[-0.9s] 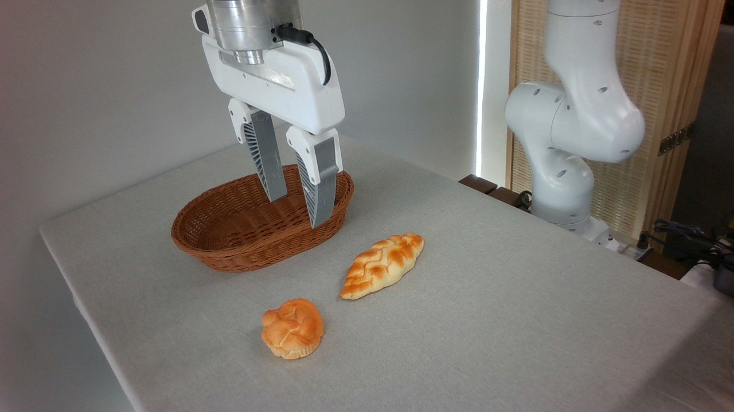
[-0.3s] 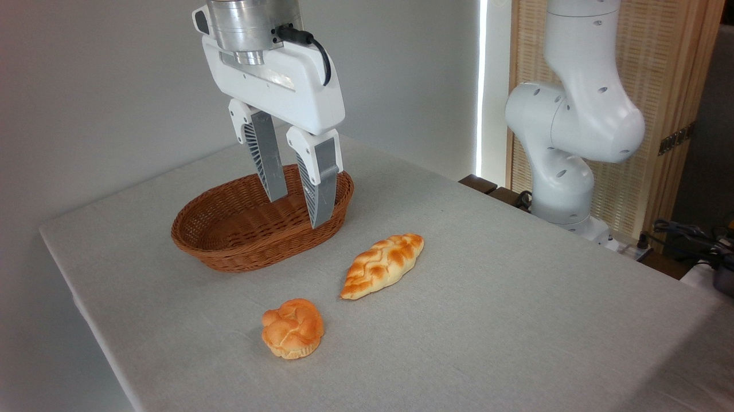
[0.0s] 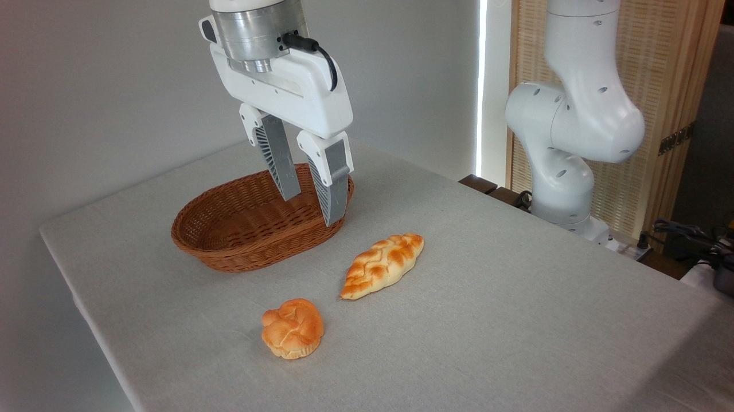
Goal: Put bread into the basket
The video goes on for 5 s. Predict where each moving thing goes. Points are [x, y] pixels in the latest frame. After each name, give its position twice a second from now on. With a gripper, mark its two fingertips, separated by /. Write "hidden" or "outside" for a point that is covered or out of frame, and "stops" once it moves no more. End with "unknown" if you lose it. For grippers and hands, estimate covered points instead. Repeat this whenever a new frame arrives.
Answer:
long braided bread loaf: [382, 265] [382, 265] [382, 265] [382, 265] [382, 265] [382, 265] [382, 266] [341, 248] [290, 225] [239, 201] [248, 228]
white robot gripper with gray fingers: [291, 198]/[334, 224] [311, 214]/[350, 238] [352, 232]/[389, 259] [364, 240]/[398, 266] [369, 245]/[402, 269] [376, 251]/[406, 273] [381, 253]/[403, 268] [341, 234]/[359, 248] [291, 210]/[307, 224] [240, 187]/[255, 200] [237, 198]/[258, 215]

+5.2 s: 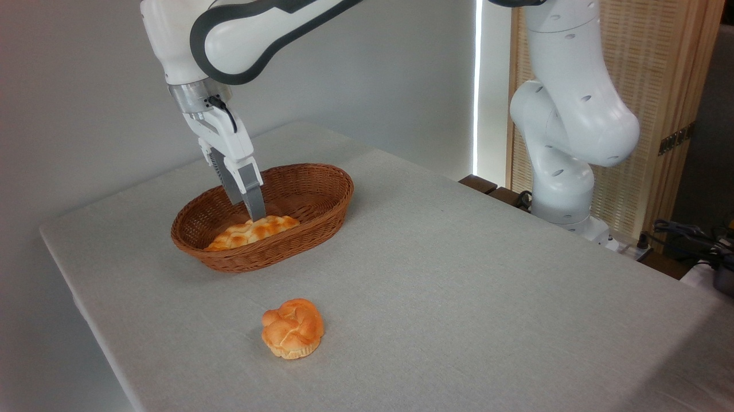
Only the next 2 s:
white robot gripper with gray fingers: [236, 203]/[259, 221] [251, 188]/[279, 210] [273, 172]/[307, 197] [279, 177]/[315, 202] [281, 179]/[317, 204]

